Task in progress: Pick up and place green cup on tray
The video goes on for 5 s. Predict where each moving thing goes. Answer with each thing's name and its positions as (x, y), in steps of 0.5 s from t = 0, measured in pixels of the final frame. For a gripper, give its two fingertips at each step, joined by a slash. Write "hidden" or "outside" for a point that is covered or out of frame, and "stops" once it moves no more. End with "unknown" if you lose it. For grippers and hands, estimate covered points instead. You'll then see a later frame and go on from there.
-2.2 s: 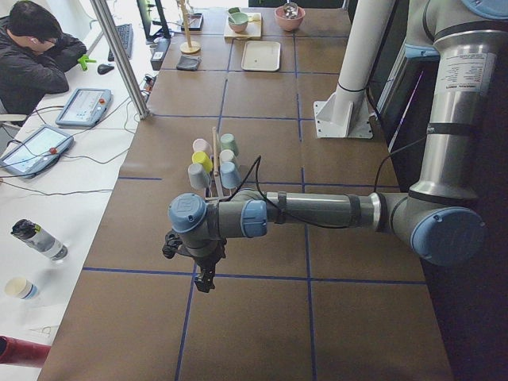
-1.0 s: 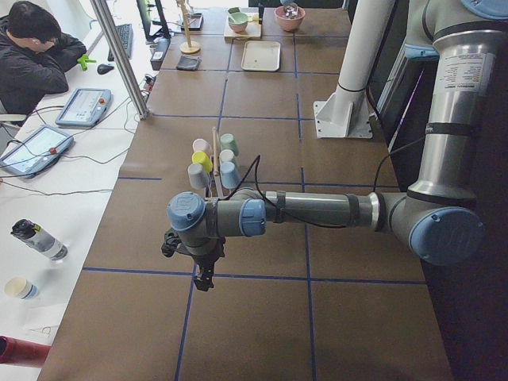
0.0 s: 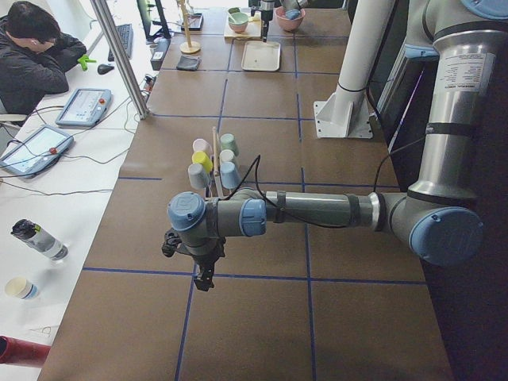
cream tray: (261, 56) (261, 56) (261, 56) (262, 56) (261, 57) (254, 59) (243, 76) (245, 92) (250, 106) (254, 117) (255, 117)
robot's right gripper: (265, 42)/(266, 38) (267, 44)/(267, 41) (267, 44)/(267, 42) (267, 43)/(267, 43) (266, 43)/(266, 43) (259, 46)/(259, 46) (250, 63)/(250, 63) (251, 83)/(251, 83) (260, 97)/(260, 96) stops

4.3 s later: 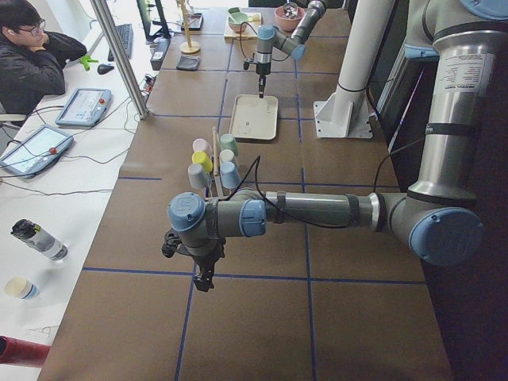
robot's left gripper: (212, 286)/(222, 258) (212, 286)/(222, 258) (211, 285)/(222, 258) (210, 283)/(221, 255) (204, 277)/(216, 250) (198, 274)/(211, 247) (195, 269)/(209, 243) (185, 236)/(201, 213) (173, 167)/(196, 154) (185, 123)/(208, 119) (202, 112)/(225, 116)
robot's right gripper: (261, 98)/(262, 98) (262, 98)/(263, 98) (260, 97)/(261, 94) (249, 74)/(249, 66) (238, 41)/(235, 32) (246, 12)/(241, 5) (266, 1)/outside stops

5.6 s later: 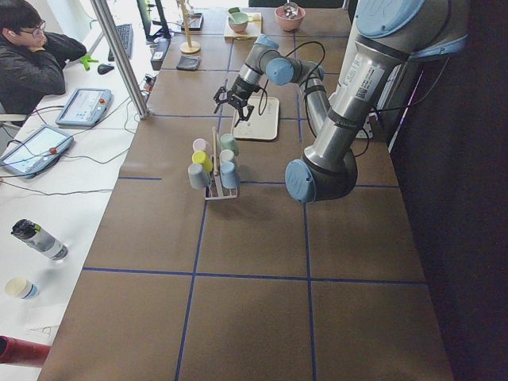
robot's left gripper: (215, 115)/(234, 127) (222, 118)/(238, 131) (227, 121)/(242, 133) (230, 126)/(245, 138) (229, 133)/(243, 144) (227, 137)/(240, 148) (225, 141)/(238, 152) (224, 144)/(237, 155) (223, 147)/(236, 158) (223, 148)/(235, 158) (223, 148)/(232, 156)

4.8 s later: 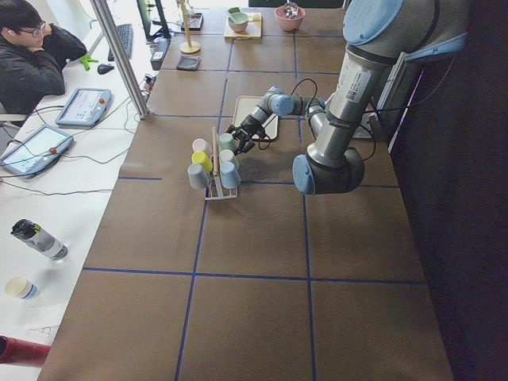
green cup: (228, 144) (227, 141) (226, 137) (225, 130) (224, 116) (230, 111) (237, 105) (242, 100) (243, 102) (244, 104) (246, 106)
robot's left gripper: (223, 149)/(232, 157) (222, 146)/(231, 154) (222, 142)/(231, 150) (223, 135)/(231, 144) (220, 121)/(229, 130) (224, 110)/(235, 120) (229, 103)/(242, 109) (233, 93)/(244, 92) (234, 91)/(243, 84) (233, 95)/(242, 87) (236, 102)/(246, 95)

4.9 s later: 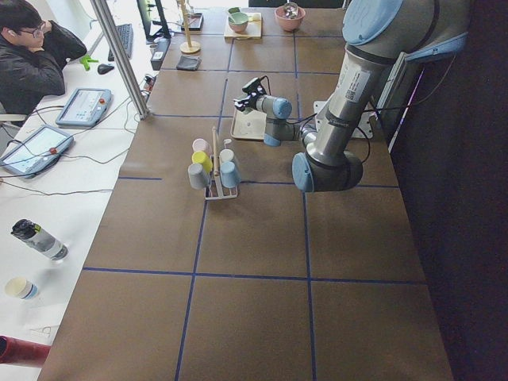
robot's left gripper: (235, 101)/(245, 93) (239, 106)/(249, 98) (239, 109)/(250, 101) (239, 109)/(250, 101) (239, 109)/(250, 101) (239, 109)/(251, 101) (239, 109)/(251, 101) (239, 108)/(252, 98) (232, 94)/(247, 85) (221, 90)/(237, 81) (206, 98)/(223, 90)

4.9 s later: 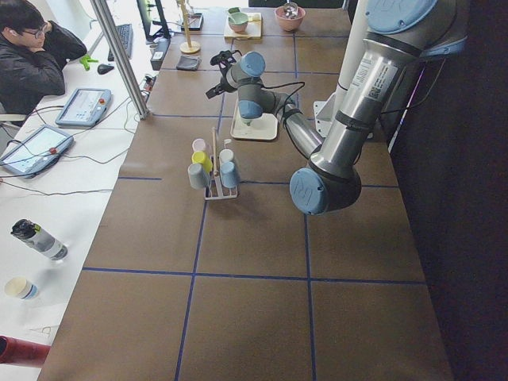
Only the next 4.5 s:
robot's left gripper: (210, 96)/(226, 88) (184, 113)/(205, 109) (163, 148)/(186, 143) (156, 211)/(175, 192) (185, 267)/(196, 241) (217, 289)/(223, 261) (226, 280)/(232, 252) stops

